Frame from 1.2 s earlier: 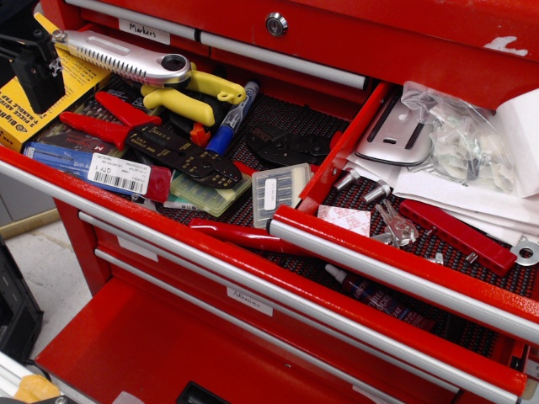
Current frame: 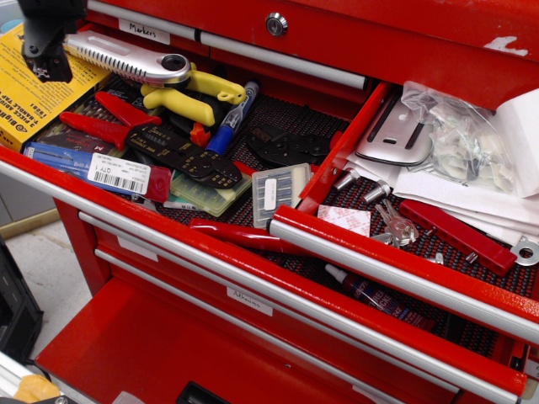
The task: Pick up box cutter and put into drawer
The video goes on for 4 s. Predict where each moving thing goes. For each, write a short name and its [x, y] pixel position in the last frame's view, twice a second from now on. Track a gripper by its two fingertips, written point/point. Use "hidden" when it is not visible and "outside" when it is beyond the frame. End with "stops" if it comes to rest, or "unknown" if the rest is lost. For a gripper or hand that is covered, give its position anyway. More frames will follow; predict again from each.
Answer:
silver box cutter: [125, 58] [125, 58] [125, 58] [123, 60] [125, 64] [158, 64] [210, 60] [379, 108] [407, 194]
black robot gripper: [67, 82]/[76, 44] [93, 76]/[123, 35] [107, 86]/[138, 47] [120, 94]/[143, 57] [136, 102]/[146, 68] [185, 102]/[164, 73] [257, 98]/[194, 73] [406, 106]/[332, 93] [424, 105]/[347, 86]

